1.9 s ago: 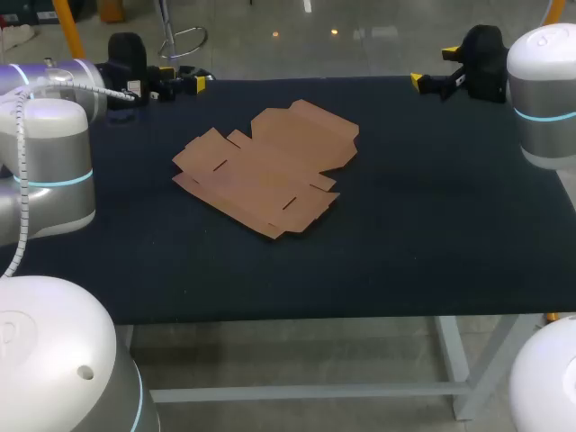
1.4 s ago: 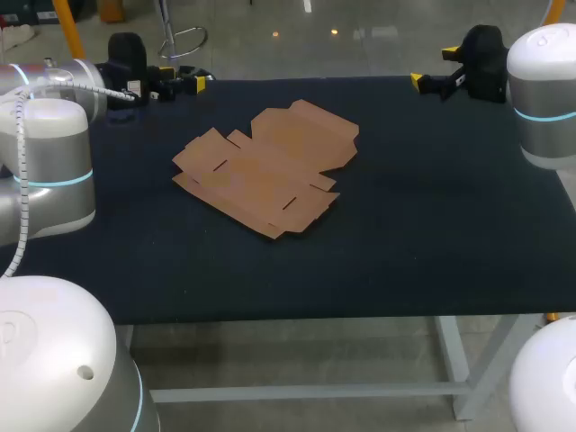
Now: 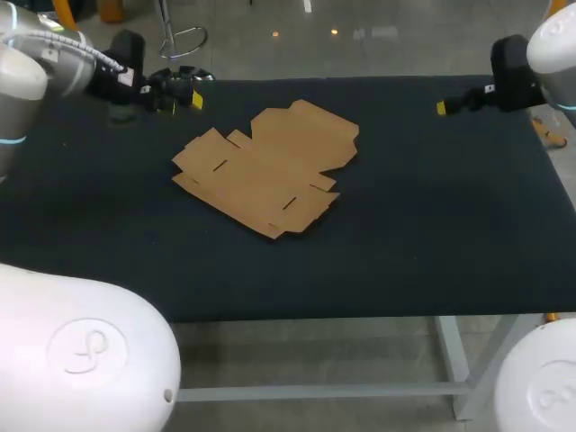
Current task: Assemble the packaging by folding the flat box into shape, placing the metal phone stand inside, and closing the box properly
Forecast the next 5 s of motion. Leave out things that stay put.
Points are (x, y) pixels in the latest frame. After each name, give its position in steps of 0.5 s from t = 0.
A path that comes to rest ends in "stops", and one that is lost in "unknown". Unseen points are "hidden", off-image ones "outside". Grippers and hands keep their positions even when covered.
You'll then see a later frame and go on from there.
robot's left gripper: (180, 104) (176, 105) (176, 107) (160, 114) (153, 124) (157, 129) (166, 137) (173, 146) (184, 155) (183, 156) (183, 175)
robot's right gripper: (461, 105) (464, 105) (463, 109) (456, 127) (445, 137) (445, 151) stops

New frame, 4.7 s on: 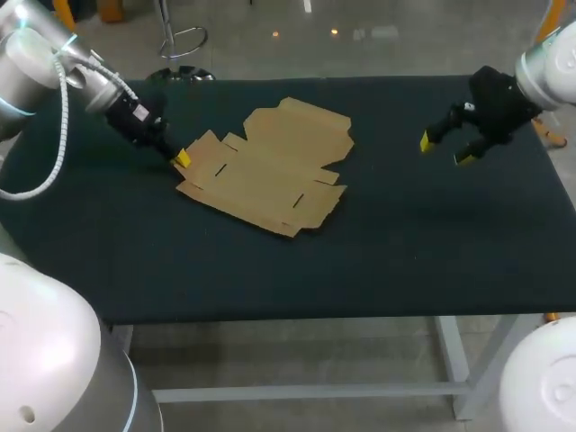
flat brown cardboard box: (270, 167) (274, 181) (276, 191) (276, 191) (276, 191) (276, 192) (276, 200) (279, 206) stops
robot's left gripper: (182, 161) (184, 186) (181, 181) (180, 168) (193, 171) (199, 174) (195, 182) (194, 196) (198, 193) (194, 187) (202, 187)

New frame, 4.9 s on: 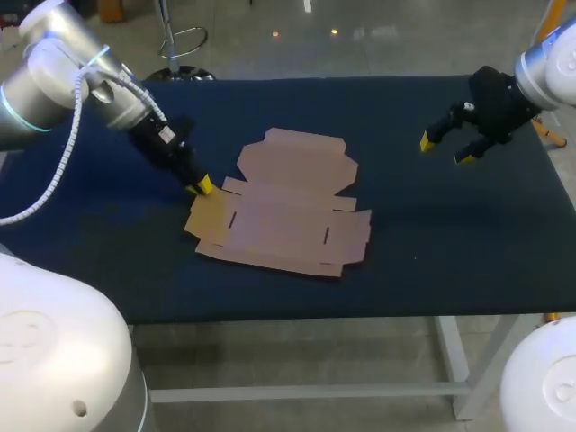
robot's left gripper: (202, 187) (202, 189) (199, 197) (198, 201) (196, 203) (179, 178) (171, 163) (174, 167) (174, 168) (177, 165) (191, 173)
robot's right gripper: (445, 152) (445, 152) (445, 152) (445, 152) (445, 152) (445, 152) (443, 155) (423, 166) (408, 167) (408, 167) (393, 176)

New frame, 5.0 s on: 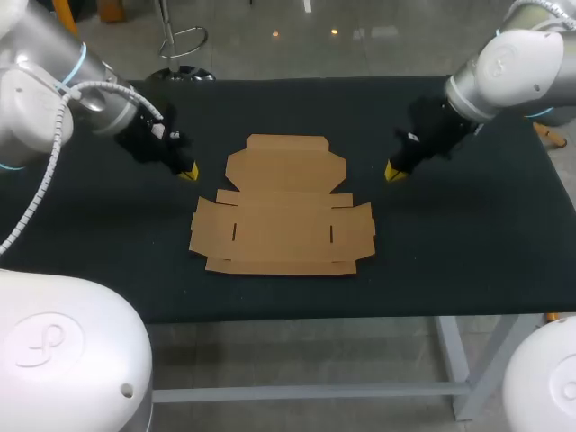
robot's left gripper: (191, 173) (200, 180) (201, 182) (203, 186) (204, 189) (206, 190) (209, 192) stops
robot's right gripper: (393, 176) (388, 182) (379, 186) (372, 188) (367, 193) (366, 194) (364, 197) (358, 198) (358, 199) (353, 197) (349, 195)

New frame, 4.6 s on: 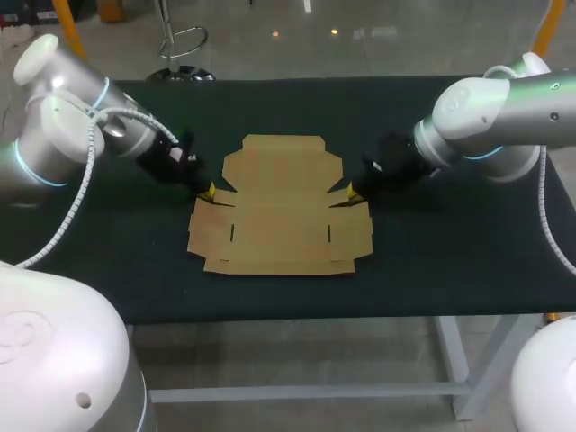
robot's left gripper: (210, 193) (212, 192) (215, 193) (220, 192) (226, 191) (233, 191) (238, 191) (241, 193) stops
robot's right gripper: (353, 197) (349, 195) (348, 194) (344, 192) (338, 192) (334, 191) (331, 191) (328, 191) (324, 193) stops

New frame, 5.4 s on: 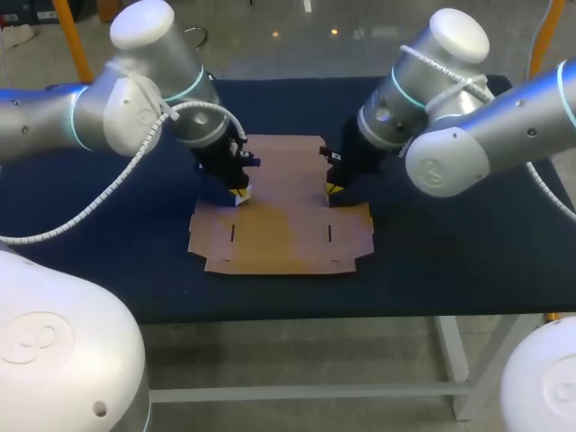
robot's left gripper: (241, 190) (232, 187) (218, 181) (208, 193) (205, 216) (195, 243) (192, 262) (190, 269) (189, 268) stops
robot's right gripper: (334, 188) (347, 184) (366, 174) (383, 182) (409, 206) (416, 230) (414, 250) (407, 260) (402, 260) (389, 263) (377, 266)

